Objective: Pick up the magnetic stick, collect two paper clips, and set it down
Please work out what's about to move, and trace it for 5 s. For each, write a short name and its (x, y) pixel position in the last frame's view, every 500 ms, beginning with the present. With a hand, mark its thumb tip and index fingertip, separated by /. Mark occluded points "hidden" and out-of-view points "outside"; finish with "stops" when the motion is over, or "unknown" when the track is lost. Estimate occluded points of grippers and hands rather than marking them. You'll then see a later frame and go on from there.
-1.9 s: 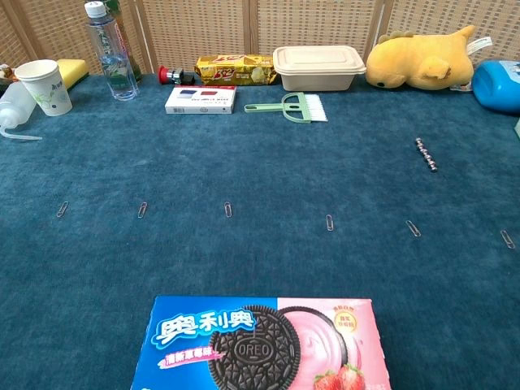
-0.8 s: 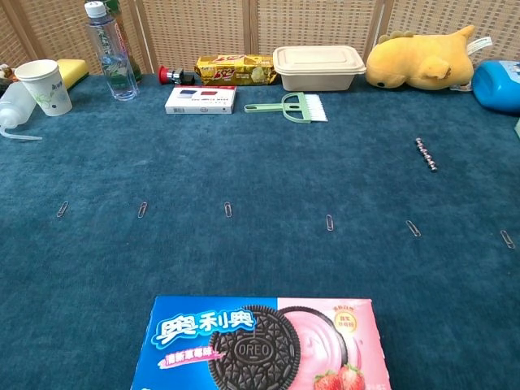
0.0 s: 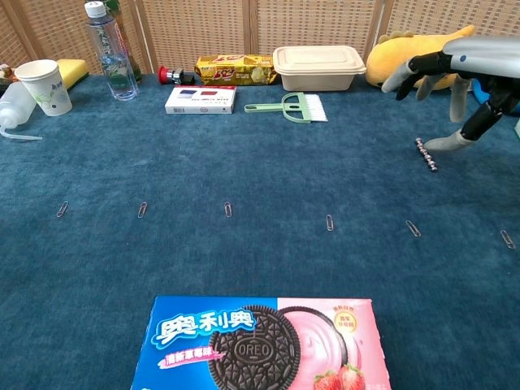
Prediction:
silver beaded magnetic stick: (426, 154) (426, 154) (426, 154) (426, 154) (426, 154) (427, 154) (427, 154) (428, 154) (432, 151) (433, 154) (439, 154)
five-fingered robot hand: (426, 146)/(385, 89) (426, 148)/(398, 116) (424, 163)/(397, 136) (437, 177)/(412, 152) (450, 185)/(425, 163) (460, 185)/(436, 163) (457, 186)/(433, 165) (456, 182)/(433, 161) (466, 175)/(444, 153) (467, 180)/(445, 158) (474, 175)/(449, 152)

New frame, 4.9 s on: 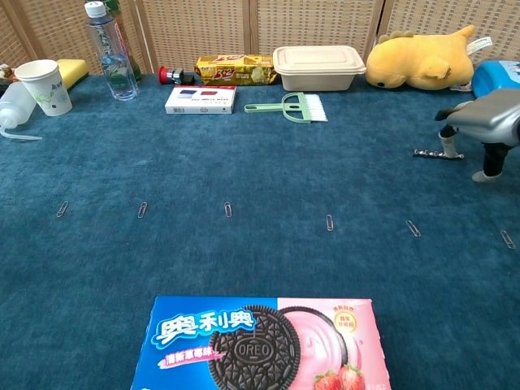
five-fingered robot hand: (474, 177)/(451, 156) (472, 166)/(442, 137) (439, 115)/(416, 77) (442, 120)/(436, 104) (439, 136)/(435, 127) (444, 142)/(440, 136) (452, 149)/(448, 143) (457, 153)/(453, 147) (461, 156)/(457, 150) (458, 158)/(456, 151) (456, 158)/(454, 151)

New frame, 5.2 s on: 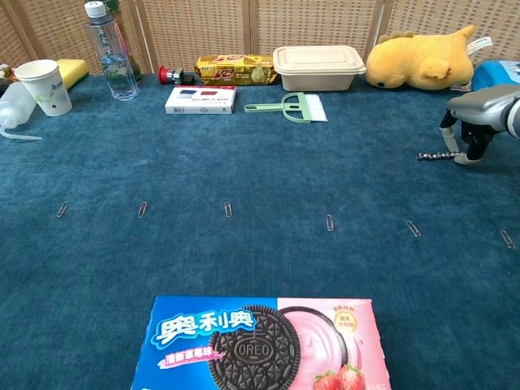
silver beaded magnetic stick: (441, 155) (439, 155) (433, 140) (442, 108) (489, 132) (512, 190) (518, 208) (518, 206) (511, 204) (447, 207) (419, 207)
metal paper clip: (507, 239) (507, 239) (507, 239) (507, 239) (507, 239) (507, 239) (508, 239) (509, 238) (493, 235) (429, 238) (405, 236)
five-fingered robot hand: (456, 158)/(454, 151) (454, 158)/(453, 151) (449, 135)/(448, 128) (460, 101)/(457, 93) (513, 122)/(506, 114) (518, 180)/(518, 173) (518, 199)/(518, 192) (518, 197)/(518, 191) (513, 193)/(513, 187) (461, 198)/(457, 190) (435, 198)/(430, 190)

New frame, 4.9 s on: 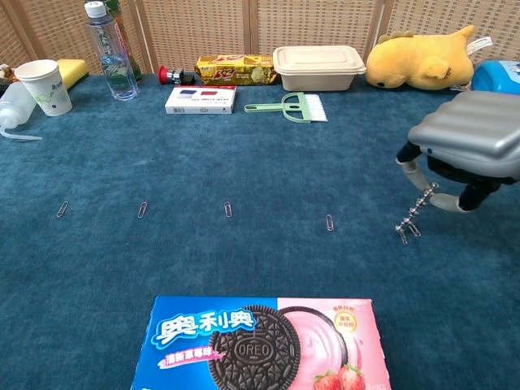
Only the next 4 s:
silver beaded magnetic stick: (417, 207) (426, 206) (437, 196) (436, 145) (420, 97) (397, 107) (384, 126) stops
metal paper clip: (403, 236) (411, 234) (420, 224) (416, 174) (398, 126) (391, 124) (390, 136) stops
metal paper clip: (414, 228) (417, 230) (423, 223) (418, 174) (399, 125) (393, 122) (391, 135) stops
five-fingered robot hand: (432, 198)/(427, 190) (441, 198)/(437, 190) (452, 188)/(447, 179) (454, 136)/(448, 128) (436, 87)/(432, 79) (416, 84)/(402, 65) (415, 80)/(388, 40) (480, 61)/(447, 12) outside

